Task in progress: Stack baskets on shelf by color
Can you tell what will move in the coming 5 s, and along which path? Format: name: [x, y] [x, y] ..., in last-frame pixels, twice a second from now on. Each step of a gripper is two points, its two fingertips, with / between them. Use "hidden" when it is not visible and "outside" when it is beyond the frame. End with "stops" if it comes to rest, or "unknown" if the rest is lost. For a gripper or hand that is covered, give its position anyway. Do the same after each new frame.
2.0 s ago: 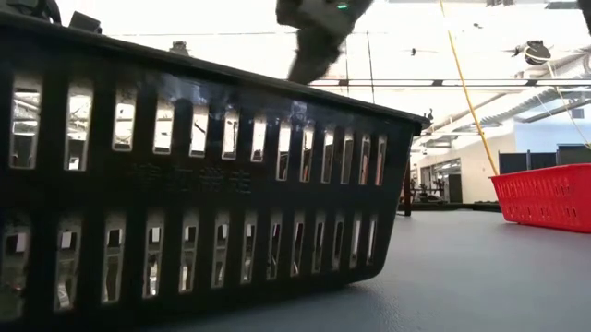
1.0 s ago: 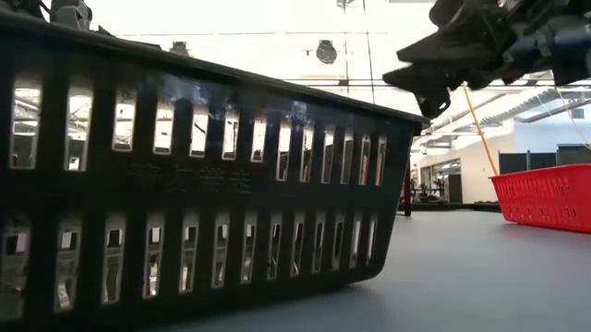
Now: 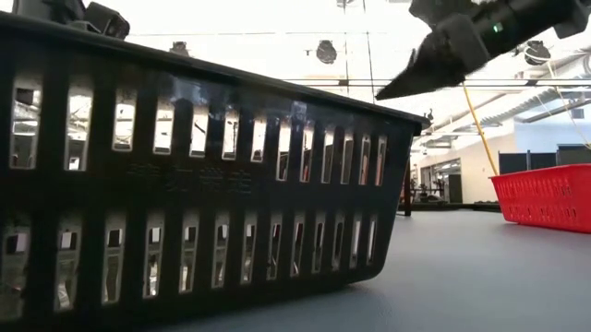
right gripper: [375, 97]/[378, 100] [372, 120]/[375, 123] [368, 143]/[372, 146] [365, 166]/[369, 170] [360, 162]/[368, 165] [356, 159]/[366, 160] [351, 155]/[365, 155] [350, 157]/[365, 157] [349, 159]/[365, 159] [351, 159]/[360, 159] [358, 154]/[367, 154]

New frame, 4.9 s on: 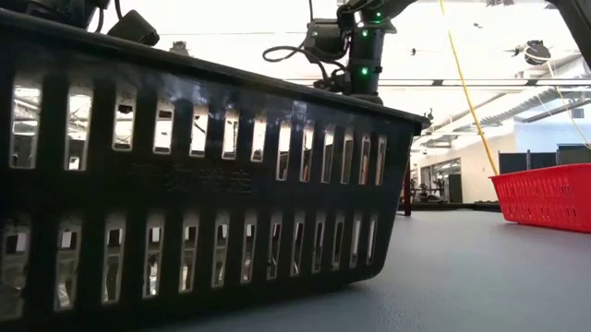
red plastic basket: [550, 196] [550, 196] [550, 196] [550, 196] [554, 196] [559, 196] [483, 140] [312, 63] [292, 137] [297, 149] [297, 154]
left gripper: [127, 114]/[120, 114] [128, 116]/[120, 116] [129, 118]/[121, 118] [129, 120]/[121, 120] [125, 105]/[115, 105] stops
right gripper: [349, 159]/[358, 159] [394, 138]/[402, 137] [438, 117]/[446, 115] [483, 96]/[489, 93] [573, 144]/[581, 143] [588, 178]/[589, 178] [521, 113]/[528, 114] [324, 38]/[327, 42] [295, 121]/[299, 123] [306, 134]/[311, 136] [304, 141]/[311, 143]

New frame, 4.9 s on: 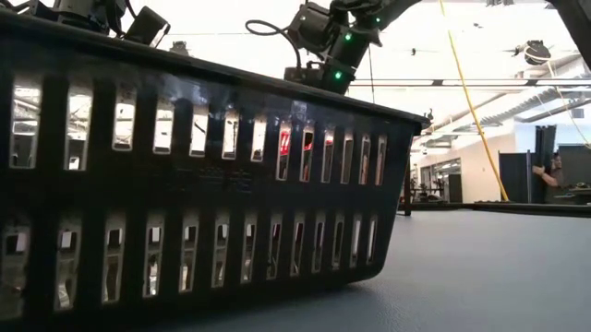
black plastic basket: [199, 175] [199, 175] [199, 175] [199, 175] [199, 175] [217, 134] [155, 109] [211, 138] [267, 168] [273, 173] [267, 172]
red plastic basket: [297, 154] hidden hidden hidden hidden [296, 171] stops
left gripper: [125, 106]/[115, 106] [125, 106]/[115, 106] [125, 106]/[115, 106] [129, 111]/[120, 111] [134, 118]/[125, 118] [134, 115]/[120, 115] [152, 111]/[139, 111] [204, 108]/[194, 112] [256, 106]/[249, 113] [262, 128]/[255, 135] [256, 156]/[249, 163]
right gripper: [307, 144]/[312, 146] [295, 128]/[307, 131] [282, 97]/[292, 100] [309, 125]/[346, 129] [300, 161]/[328, 171] [337, 171]/[346, 180] [288, 179]/[294, 184] [293, 191]/[298, 196] [298, 203]/[303, 208] outside outside

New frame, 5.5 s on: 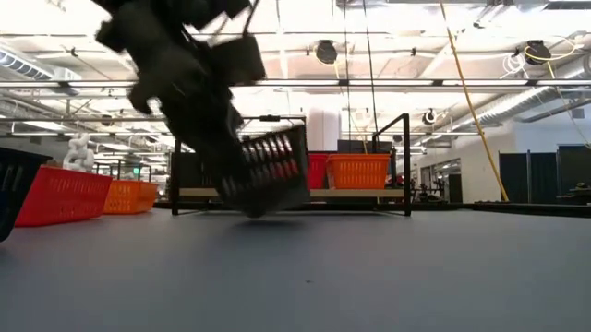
black plastic basket: [261, 172] [241, 89] [237, 108] [233, 145] [230, 162] [229, 169] stops
left gripper: [251, 184]/[244, 190] [228, 97]/[224, 101] [225, 119]/[221, 122] [221, 152]/[216, 154] [221, 153]/[214, 155] [213, 139]/[207, 141] [180, 141]/[174, 144] [139, 127]/[132, 131] [61, 153]/[51, 158] [17, 184]/[5, 188] [13, 184]/[1, 188]
right gripper: outside outside outside outside outside outside [332, 0]/[342, 0] [278, 19]/[285, 27] [229, 44]/[235, 58] [221, 51]/[229, 67] [222, 50]/[229, 66]

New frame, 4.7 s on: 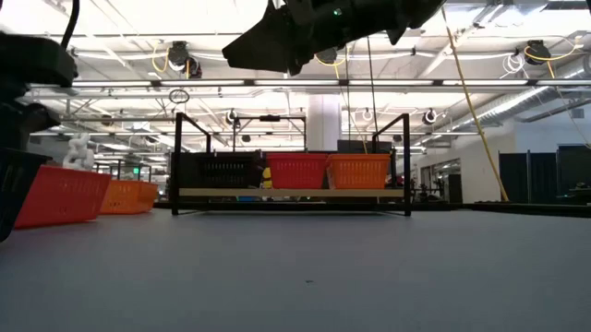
red plastic basket: [52, 196] [52, 196] [52, 196] [47, 196] [40, 196] [129, 143] [242, 78] [278, 102] [293, 144] [295, 168] [295, 168]
left gripper: [17, 187]/[3, 191] [10, 181]/[0, 186] [8, 180]/[0, 184] [4, 182]/[0, 186] [1, 186]/[0, 189] [110, 130]/[108, 133] [247, 59]/[243, 63] [289, 86]/[285, 89] [304, 128]/[300, 131] [305, 129]/[299, 133] [264, 83]/[259, 86]

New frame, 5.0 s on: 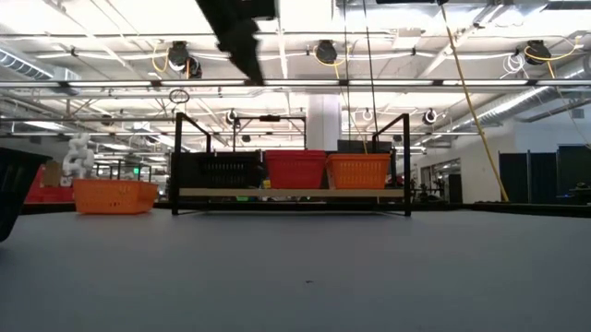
black plastic basket: [9, 191] [9, 191] [9, 191] [8, 193] [7, 194] [34, 161] [148, 23] hidden hidden [259, 2] [257, 26]
left gripper: [264, 83]/[259, 86] [179, 85]/[173, 88] [141, 84]/[134, 89] [116, 82]/[108, 87] [90, 80]/[81, 85] [81, 82]/[71, 87] [129, 95]/[115, 101] outside outside [89, 4]/[83, 7] [131, 24]/[125, 27]
right gripper: outside [319, 0]/[332, 0] [191, 18]/[198, 28] [123, 77]/[127, 91] [55, 137]/[56, 154] [12, 154]/[13, 173] [60, 32]/[65, 46] outside outside outside outside

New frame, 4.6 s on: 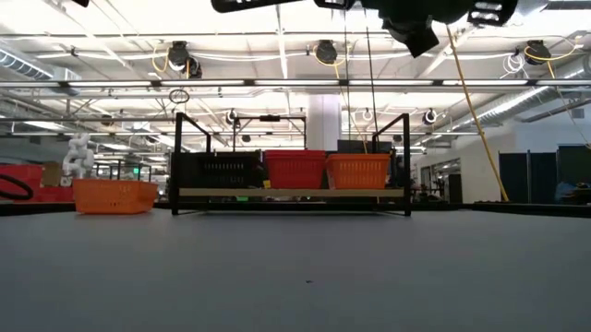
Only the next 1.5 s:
black plastic basket: [259, 2] [257, 32] [255, 62] [254, 92]
left gripper: [89, 4]/[83, 7] [141, 29]/[136, 32] [193, 53]/[188, 57] [246, 78]/[241, 82]

